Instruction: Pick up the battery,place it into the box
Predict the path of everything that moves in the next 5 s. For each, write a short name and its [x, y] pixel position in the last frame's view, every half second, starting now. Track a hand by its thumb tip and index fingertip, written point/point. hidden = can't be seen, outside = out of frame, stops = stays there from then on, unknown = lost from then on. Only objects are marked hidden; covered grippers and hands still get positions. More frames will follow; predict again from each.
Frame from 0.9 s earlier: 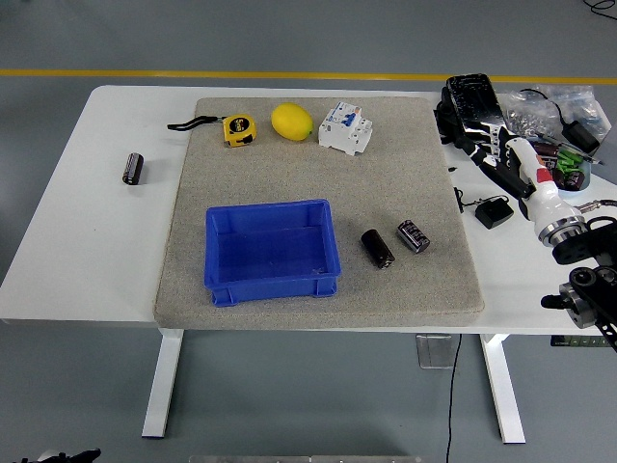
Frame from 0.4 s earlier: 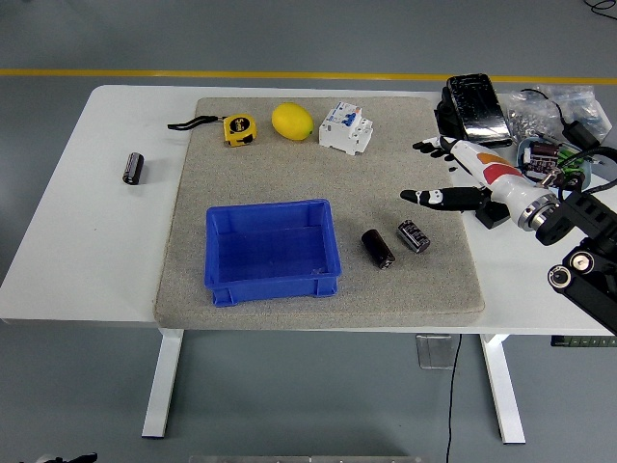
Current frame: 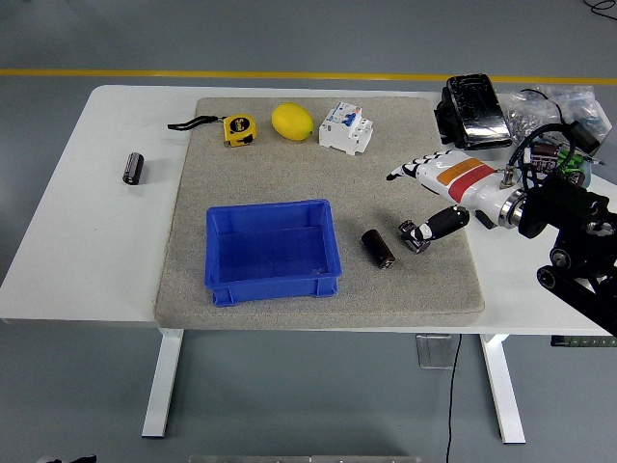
short black cylindrical battery: [414, 236] [414, 236] [414, 236] [415, 238] [414, 239] [402, 230] [342, 231] [294, 255] [276, 268] [276, 268] [282, 264]
right robot hand: [402, 236]/[388, 178] [417, 253]/[385, 208] [419, 260]/[387, 222] [416, 257]/[394, 229] [411, 255]/[397, 235] [398, 247]/[387, 227] [339, 248]/[326, 226] [307, 261]/[260, 221] [342, 239]/[293, 185] [373, 250]/[333, 197] [387, 273]/[350, 225]

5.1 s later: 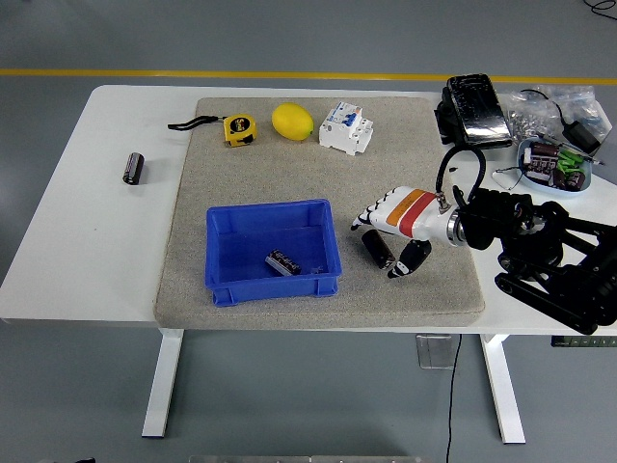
short black cylindrical battery: [282, 263] [282, 263] [282, 263] [282, 263] [282, 263] [280, 264] [265, 270] stops
long black cylindrical battery: [378, 248] [378, 248] [381, 251] [374, 239] [346, 219] [305, 239] [295, 251] [307, 255] stops
right robot hand: [389, 275]/[352, 229] [385, 275]/[353, 231] [388, 271]/[366, 236] [381, 260]/[361, 225] [351, 241]/[333, 202] [313, 259]/[287, 221] [316, 263]/[274, 219] [321, 231]/[285, 180] [332, 171]/[319, 103] [358, 136]/[356, 64] [370, 126]/[370, 54]
left robot hand: [91, 461]/[94, 459] [93, 461]/[96, 457] [94, 461]/[97, 455] [93, 461]/[97, 455] [91, 461]/[95, 456] [90, 461]/[94, 457] [90, 461]/[94, 458] [86, 461]/[90, 456] [80, 461]/[84, 450] [78, 461]/[81, 435] [75, 461]/[79, 424]

